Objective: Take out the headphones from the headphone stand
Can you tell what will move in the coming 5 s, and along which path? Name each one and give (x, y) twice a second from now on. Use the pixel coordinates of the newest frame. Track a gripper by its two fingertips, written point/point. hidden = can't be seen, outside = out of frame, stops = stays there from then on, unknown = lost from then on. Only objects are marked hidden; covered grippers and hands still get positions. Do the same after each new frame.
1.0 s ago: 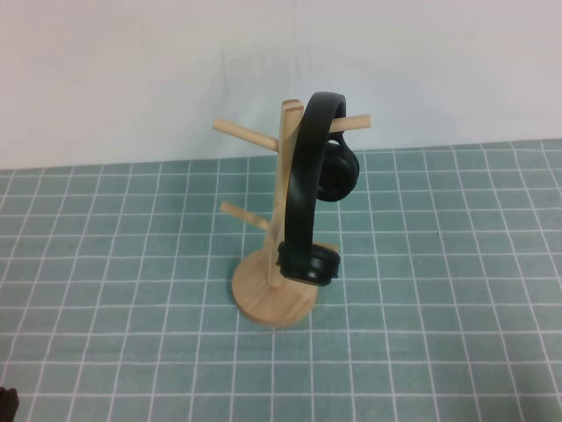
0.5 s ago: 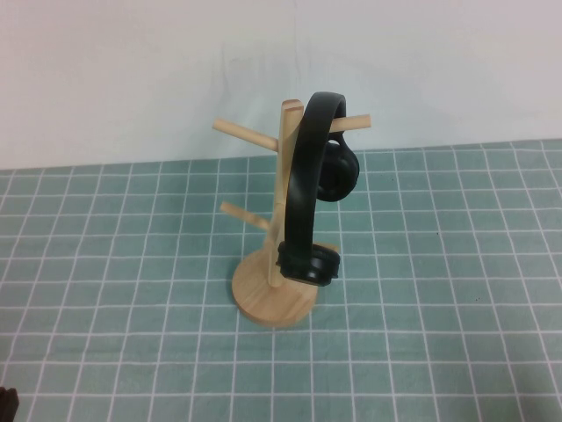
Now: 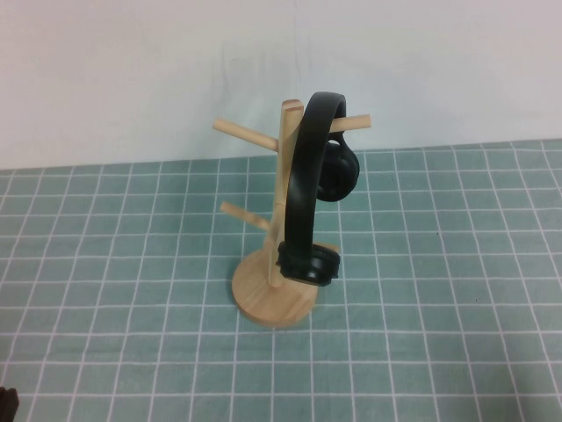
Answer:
black headphones: (317, 188) (317, 188) (317, 188) (317, 188) (317, 188) (317, 188) (323, 185) (350, 173) (437, 184) (502, 264) (491, 307)
robot's right gripper: outside outside outside outside (463, 208)/(463, 208) (311, 177)/(339, 181) (300, 159)/(311, 164) (307, 138)/(310, 139) (393, 200)/(398, 200) (440, 270)/(445, 269) (431, 306)/(448, 303)

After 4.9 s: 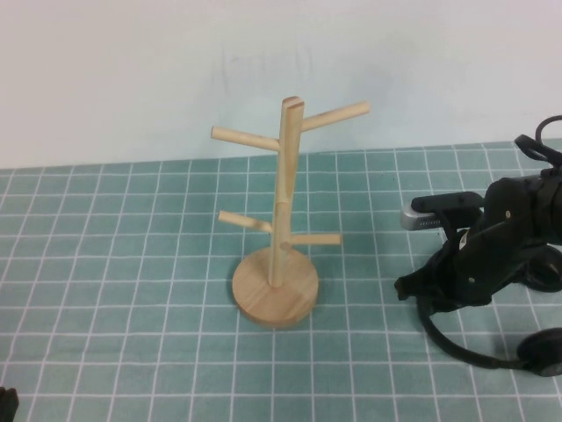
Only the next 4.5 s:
robot's right gripper: (428, 307)/(441, 306) (532, 211)/(537, 208) outside outside outside outside outside outside outside outside

